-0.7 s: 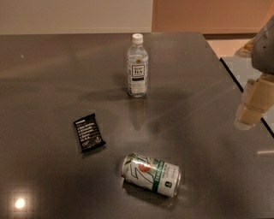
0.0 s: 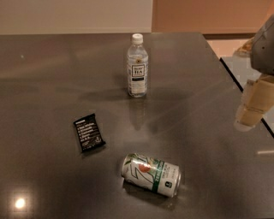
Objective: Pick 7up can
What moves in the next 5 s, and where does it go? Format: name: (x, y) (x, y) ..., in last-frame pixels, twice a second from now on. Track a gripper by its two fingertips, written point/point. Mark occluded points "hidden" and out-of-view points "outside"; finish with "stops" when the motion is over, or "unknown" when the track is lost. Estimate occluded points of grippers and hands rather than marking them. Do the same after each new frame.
7up can: (151, 175) (151, 175) (151, 175) (151, 175) (151, 175) (151, 175) (151, 175) (151, 175) (150, 171) (149, 166) (151, 154)
robot gripper: (243, 128)/(236, 54) (227, 143)/(219, 67) (211, 158)/(203, 80) (196, 171)/(188, 93) (182, 182)/(177, 104) (167, 192)/(166, 115) (158, 200)/(159, 126) (154, 199)/(157, 132) (153, 192)/(156, 144) (153, 184)/(156, 152) (156, 172)/(159, 139)

